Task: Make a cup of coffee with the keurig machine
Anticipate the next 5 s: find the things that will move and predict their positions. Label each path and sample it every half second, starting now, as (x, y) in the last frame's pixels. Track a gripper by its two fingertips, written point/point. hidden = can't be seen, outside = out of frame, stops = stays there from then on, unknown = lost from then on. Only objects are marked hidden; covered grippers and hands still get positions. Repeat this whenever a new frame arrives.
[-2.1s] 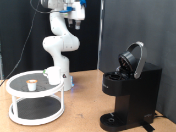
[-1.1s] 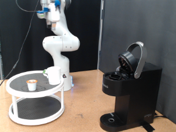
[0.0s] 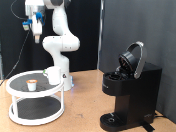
white coffee pod with orange rim: (32, 85) (32, 85) (32, 85) (32, 85) (32, 85) (32, 84) (32, 84) (34, 81) (40, 74) (51, 69) (61, 66)
gripper: (35, 40)/(37, 42) (33, 56)/(34, 60) (32, 68)/(32, 73) (30, 76)/(30, 80) (31, 79)/(32, 84) (32, 80)/(33, 85) (32, 81)/(32, 84) (31, 75)/(32, 78) (35, 70)/(35, 72) (52, 65)/(53, 67) (60, 64)/(61, 66)

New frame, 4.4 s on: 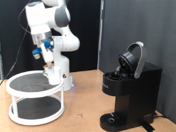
white coffee pod with orange rim: (49, 69) (57, 68) (77, 61) (85, 58) (99, 53) (107, 49) (110, 52) (112, 60) (113, 67) (113, 72) (115, 76)
gripper: (49, 66)/(50, 68) (57, 64)/(58, 66) (76, 58)/(77, 60) (84, 56)/(85, 57) (97, 51)/(99, 52) (107, 45)/(110, 46) (108, 50)/(111, 51) (109, 59)/(113, 61) (111, 66)/(114, 69) (111, 70)/(114, 72) (111, 71)/(115, 74)

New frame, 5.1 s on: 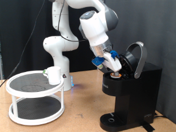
gripper: (110, 71)/(116, 75) (109, 67)/(116, 71) (105, 61)/(111, 65) (111, 48)/(118, 49) (116, 36)/(124, 35) (127, 31)/(134, 30) (139, 31)/(147, 30) (148, 35)/(159, 34) (152, 42)/(163, 42) (153, 42)/(157, 42) (149, 44)/(149, 44)

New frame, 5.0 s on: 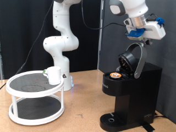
black Keurig lid with silver handle: (132, 60) (132, 60) (127, 60) (123, 66) (122, 69) (121, 71) stops
gripper: (149, 44)/(149, 44) (142, 44)/(142, 44) (131, 44)/(131, 44) (119, 54)/(119, 54) (112, 62)/(112, 62) (109, 70)/(109, 70) (109, 70)/(109, 70) (113, 65)/(113, 65) (115, 52)/(115, 52) (110, 53)/(110, 53) (106, 52)/(106, 52)

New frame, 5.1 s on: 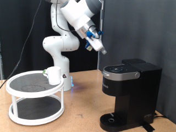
gripper: (105, 53)/(105, 53) (95, 54)/(95, 54) (86, 50)/(86, 50) (82, 50)/(82, 50) (69, 48)/(69, 48) (62, 48)/(62, 48) (56, 48)/(56, 48) (49, 49)/(49, 49) (46, 54)/(46, 54) (47, 61)/(44, 62) (47, 64)/(42, 68)

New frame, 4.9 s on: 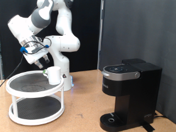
white mug: (53, 75) (53, 75) (53, 75) (53, 75) (54, 75) (55, 68) (58, 64) (64, 66) (71, 72) (75, 80) (79, 88)
gripper: (48, 63)/(43, 67) (47, 68)/(42, 72) (47, 70)/(42, 75) (47, 72)/(44, 74) (45, 73)/(45, 73) (46, 67)/(46, 67) (47, 63)/(47, 63) (55, 64)/(55, 64) (66, 68)/(65, 68) (68, 71)/(68, 71) (70, 84)/(70, 84)

